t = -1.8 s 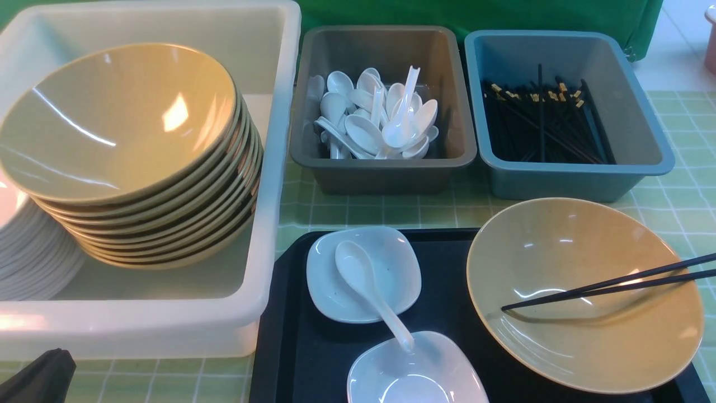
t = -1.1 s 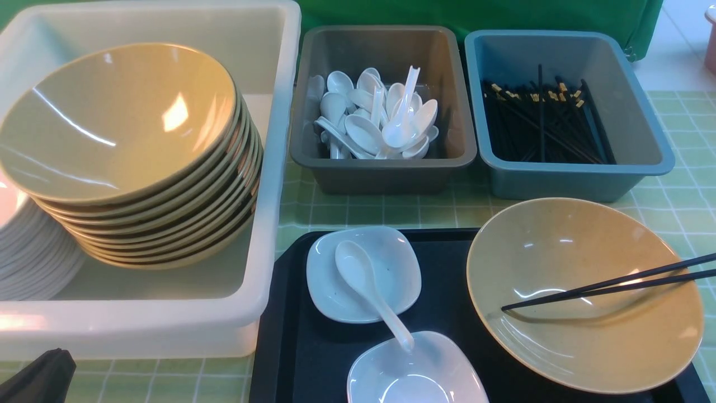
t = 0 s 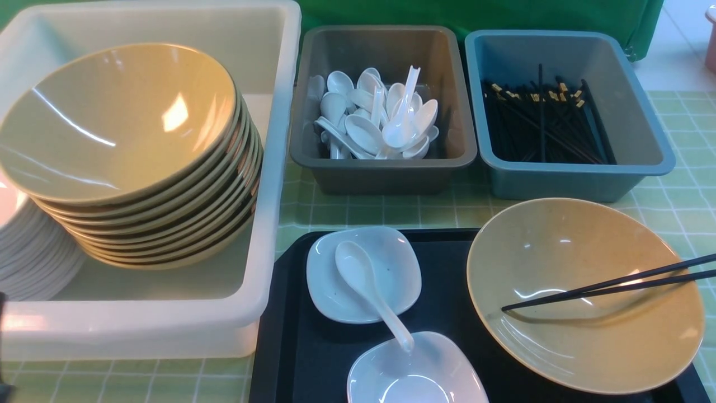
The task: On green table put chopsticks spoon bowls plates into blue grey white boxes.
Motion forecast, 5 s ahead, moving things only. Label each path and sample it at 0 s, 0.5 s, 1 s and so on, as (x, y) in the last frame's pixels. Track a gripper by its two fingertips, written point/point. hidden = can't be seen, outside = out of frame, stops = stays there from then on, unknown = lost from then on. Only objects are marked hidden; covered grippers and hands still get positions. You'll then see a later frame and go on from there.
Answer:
pair of black chopsticks: (622, 284) (622, 284) (622, 284) (622, 284) (622, 284) (622, 284) (620, 287) (625, 236) (603, 129) (580, 94) (563, 112)
large tan bowl: (585, 296) (585, 296) (585, 296) (585, 296) (585, 296) (585, 296) (585, 296) (574, 291) stops
robot's left gripper: (7, 297)/(7, 297) outside outside (31, 143)/(31, 143) (223, 235)/(223, 236) (207, 239)/(208, 239) (207, 240)/(207, 240) (207, 236)/(207, 236) (205, 222)/(205, 222) (205, 216)/(205, 216) (203, 215)/(203, 215)
robot's right gripper: outside outside outside (702, 176)/outside (591, 256)/(598, 226) (590, 300)/(584, 260) (600, 301)/(600, 285) (576, 245)/(577, 242) (573, 96)/(576, 94) (548, 70)/(555, 70) (542, 26)/(589, 27)

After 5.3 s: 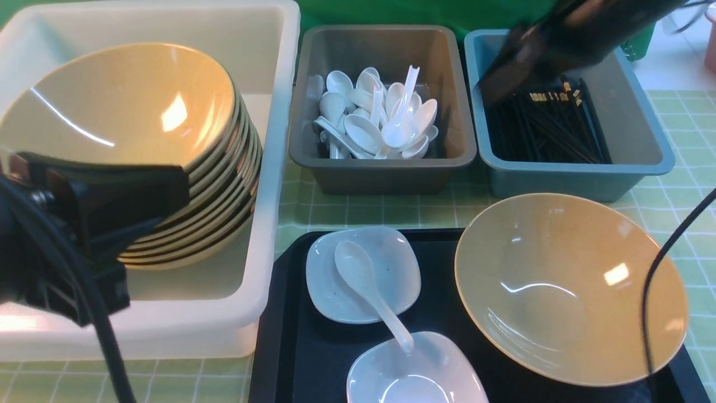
white soup spoon: (369, 289) (368, 290) (368, 292) (368, 277) (376, 193) (384, 109) (389, 70) (392, 99) (395, 128) stops
robot's left gripper: (187, 189)/(187, 189) (185, 213)/(185, 213) (187, 246)/(187, 246) (191, 248)/(191, 248) (191, 248)/(191, 248) (191, 249)/(191, 249) (195, 258)/(195, 258) (229, 255)/(238, 258) (325, 256)/(377, 277) (407, 236)/(461, 252) (474, 269)/(512, 278)
robot's right gripper: (488, 76)/(524, 68) (347, 255)/(378, 234) (344, 293)/(373, 273) (355, 294)/(374, 282) (370, 248)/(384, 240) (402, 61)/(417, 60) (387, 50)/(425, 49) (450, 56)/(489, 40) (562, 128)/(605, 98) outside outside

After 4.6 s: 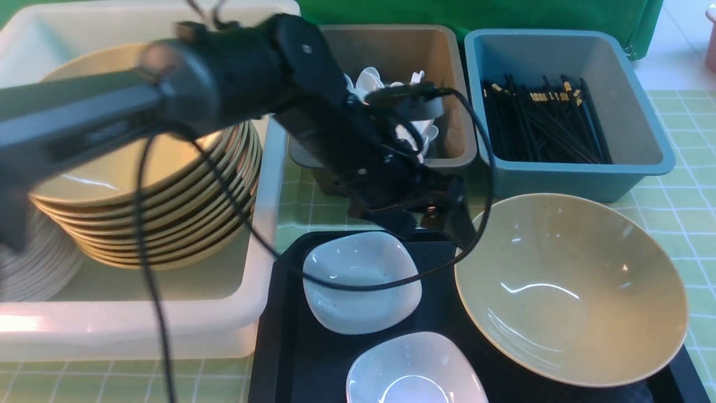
large tan bowl: (572, 290) (572, 290) (559, 226) (243, 54) (124, 77) (108, 119) stops
robot's left gripper: (423, 239)/(475, 253) (480, 278)/(510, 285) (496, 239)/(497, 239) (173, 23)/(175, 23) (17, 125)/(18, 125) (35, 142)/(52, 131) outside/(7, 135) (158, 95)/(226, 111) (401, 324)/(433, 376) (459, 329)/(446, 382) (454, 355)/(437, 400)
robot's right gripper: outside outside outside (699, 167)/(701, 162) (591, 127)/(593, 121) (586, 150)/(588, 141) (586, 164)/(588, 153) (595, 190)/(596, 176) (662, 192)/(661, 173) (697, 210)/(694, 186) (698, 222)/(695, 194)

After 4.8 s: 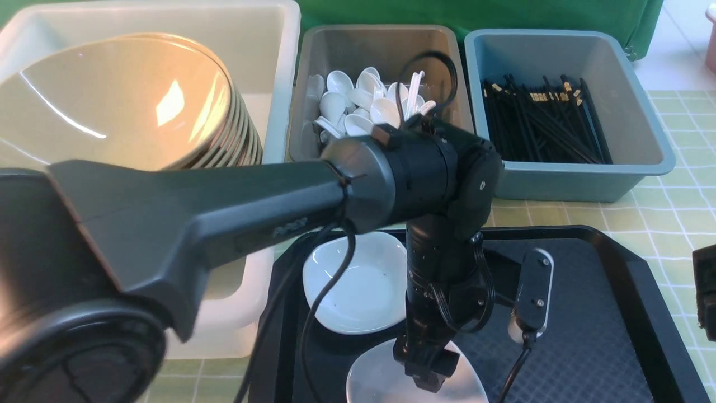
small white dish: (417, 387) (435, 377) (456, 292) (211, 131) (65, 34) hidden hidden hidden hidden hidden hidden
robot's left gripper: (457, 342)/(438, 390) (444, 378)/(441, 389) (503, 260)/(504, 261) (289, 20)/(290, 20) outside outside outside outside outside outside (37, 134)/(101, 141)
robot's right gripper: (698, 219)/(695, 193) (698, 225)/(695, 195) (698, 221)/(694, 189) (696, 168)/(695, 137) (706, 63)/(708, 33) (678, 75)/(679, 38) (641, 84)/(644, 49) (640, 103)/(642, 64) (640, 106)/(642, 65) (640, 108)/(642, 64) (637, 115)/(641, 70)

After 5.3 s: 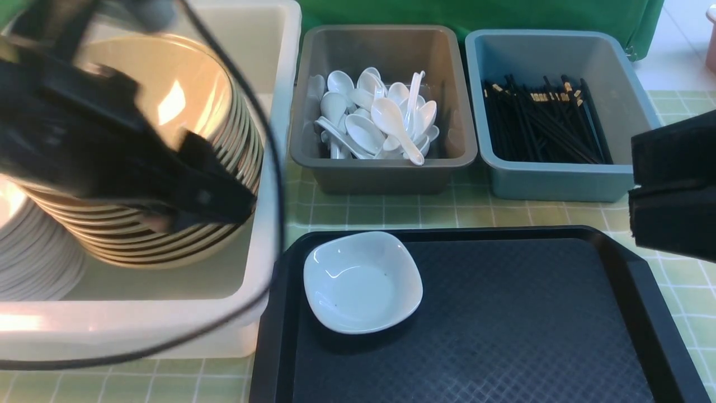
small white dish: (362, 282) (362, 282) (362, 282) (362, 282) (368, 278) (375, 273) (381, 269) (406, 284) (431, 299) (445, 308) (445, 308)
robot's left gripper: (194, 180)/(235, 204) (284, 200)/(322, 223) (331, 162)/(374, 202) (390, 166)/(428, 201) (389, 247)/(442, 264) (396, 286)/(433, 295) (431, 300)/(445, 306) (463, 297)/(464, 298) (486, 344)/(495, 350) (457, 275)/(506, 305) (395, 237)/(434, 255)
robot's right gripper: (636, 127)/(642, 85) (634, 134)/(640, 93) (640, 201)/(644, 159) (645, 212)/(645, 206) (643, 167)/(644, 163) (643, 175)/(644, 169) (643, 171)/(644, 165) (643, 170)/(644, 162) (642, 167)/(644, 155) (642, 171)/(645, 158) (642, 173)/(645, 158)

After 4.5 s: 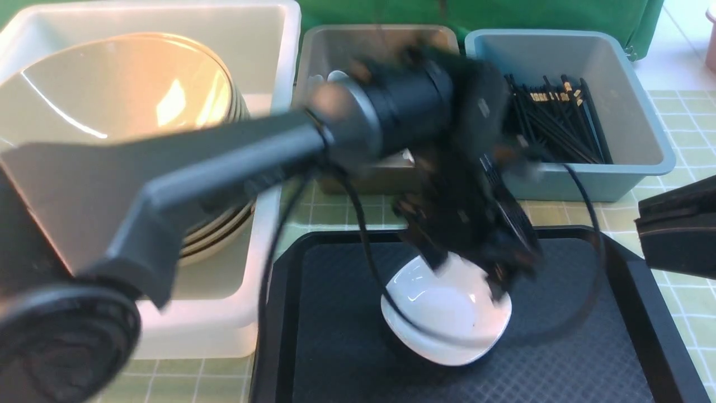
small white dish: (445, 308) (445, 308) (452, 311) (466, 263) (268, 83) hidden hidden hidden hidden hidden hidden
robot's left gripper: (465, 288)/(513, 319) (393, 234)/(432, 251) (424, 287)/(453, 300) (447, 274)/(448, 274) (296, 45)/(298, 45) outside outside outside outside (65, 228)/(88, 228) outside
robot's right gripper: (642, 170)/(645, 157) (642, 173)/(645, 158) (642, 174)/(645, 157) (642, 175)/(645, 156) (671, 171)/(673, 149) (670, 163)/(672, 139) (670, 167)/(672, 141) (670, 171)/(672, 143) (670, 172)/(673, 143) outside outside

